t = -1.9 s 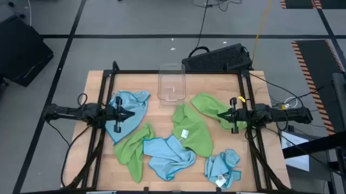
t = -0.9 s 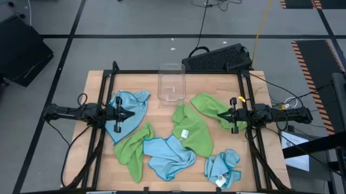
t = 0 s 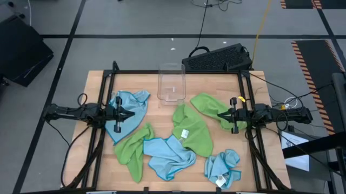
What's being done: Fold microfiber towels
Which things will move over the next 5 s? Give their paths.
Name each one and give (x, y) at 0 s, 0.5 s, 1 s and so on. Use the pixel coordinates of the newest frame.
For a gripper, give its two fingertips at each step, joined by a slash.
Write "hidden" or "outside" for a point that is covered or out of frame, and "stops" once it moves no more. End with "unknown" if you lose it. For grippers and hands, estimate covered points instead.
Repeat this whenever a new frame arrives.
robot's left gripper: (136, 114)/(135, 115) (136, 114)/(135, 115) (136, 114)/(135, 115) (136, 114)/(135, 115) (136, 114)/(135, 115) (136, 114)/(135, 115) (136, 115)/(136, 115) (132, 112)/(132, 112) (134, 117)/(134, 117) (129, 123)/(129, 124) (124, 124)/(124, 129)

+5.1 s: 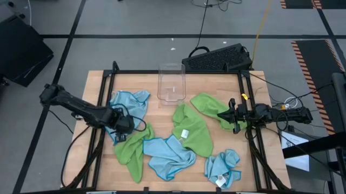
light blue microfiber towel: (128, 113) (128, 113) (128, 113) (127, 113) (127, 113) (128, 112) (130, 112) (134, 110) (135, 110) (138, 110) (142, 113)
robot's left gripper: (123, 125)/(124, 130) (121, 129)/(120, 138) (120, 130)/(119, 138) (118, 130)/(118, 139) (118, 134)/(118, 139) (127, 129)/(127, 129) (135, 127)/(135, 127) (144, 122)/(144, 122) (147, 120)/(147, 120) (147, 121)/(147, 121) (155, 120)/(155, 120)

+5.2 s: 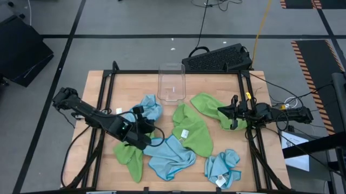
light blue microfiber towel: (144, 114) (148, 118) (153, 124) (157, 131) (159, 134) (159, 135) (160, 136) (162, 137) stops
robot's left gripper: (154, 120)/(154, 120) (156, 120)/(156, 120) (166, 129)/(166, 129) (173, 134)/(173, 134) (178, 147)/(178, 147) (180, 150)/(180, 150) (179, 152)/(179, 152) (177, 156)/(178, 164) (182, 162)/(184, 169) (187, 155)/(190, 163) (180, 147)/(184, 152)
robot's right gripper: (216, 109)/(216, 109) (217, 108)/(217, 108) (213, 115)/(213, 114) (194, 133)/(195, 125) (182, 151)/(183, 141) (178, 148)/(179, 141) (176, 145)/(176, 145) (183, 142)/(183, 142) (185, 140)/(185, 140) stops

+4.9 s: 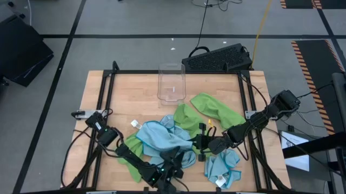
light blue microfiber towel: (164, 137) (164, 137) (165, 138) (166, 138) (167, 141) (169, 143) (171, 146) stops
robot's left gripper: (180, 147)/(184, 152) (183, 162)/(186, 166) (182, 150)/(185, 157) (182, 146)/(185, 150) (186, 158)/(186, 158) (186, 162)/(187, 162) (191, 167)/(191, 167) (191, 160)/(191, 160) (191, 160)/(191, 161) (190, 159)/(191, 160) (185, 147)/(189, 154)
robot's right gripper: (186, 142)/(186, 141) (186, 143)/(186, 142) (185, 143)/(185, 143) (188, 146)/(188, 146) (189, 146)/(189, 146) (191, 151)/(191, 149) (195, 161)/(194, 154) (195, 166)/(194, 160) (191, 165)/(191, 161) (191, 160)/(191, 160) (194, 154)/(194, 153)

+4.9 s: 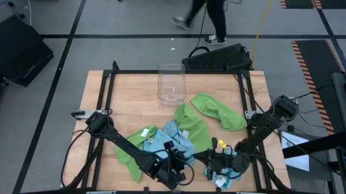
robot's left gripper: (186, 150)/(188, 156) (185, 150)/(188, 155) (192, 151)/(195, 160) (189, 150)/(191, 154) (189, 153)/(189, 153) (191, 162)/(191, 163) (189, 160)/(189, 160) stops
robot's right gripper: (193, 156)/(193, 155) (196, 154)/(196, 154) (194, 153)/(194, 153) (194, 153)/(194, 153) (196, 157)/(195, 155) (199, 167)/(197, 157) (201, 171)/(198, 161) (197, 169)/(196, 160) (196, 165)/(195, 155) stops

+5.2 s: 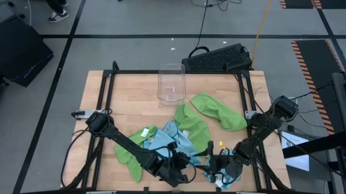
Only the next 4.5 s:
robot's left gripper: (191, 157)/(191, 158) (195, 152)/(195, 153) (198, 150)/(198, 151) (197, 154)/(197, 154) (197, 153)/(197, 153) (197, 148)/(197, 148) (197, 148)/(197, 148) (195, 148)/(196, 149) (190, 153)/(191, 155) (177, 151)/(180, 159)
robot's right gripper: (194, 166)/(193, 156) (197, 165)/(198, 154) (199, 166)/(200, 156) (203, 166)/(204, 156) (199, 162)/(201, 152) (197, 157)/(201, 148) (197, 152)/(200, 146) (197, 151)/(198, 150) (201, 154)/(201, 154) (209, 153)/(209, 153)

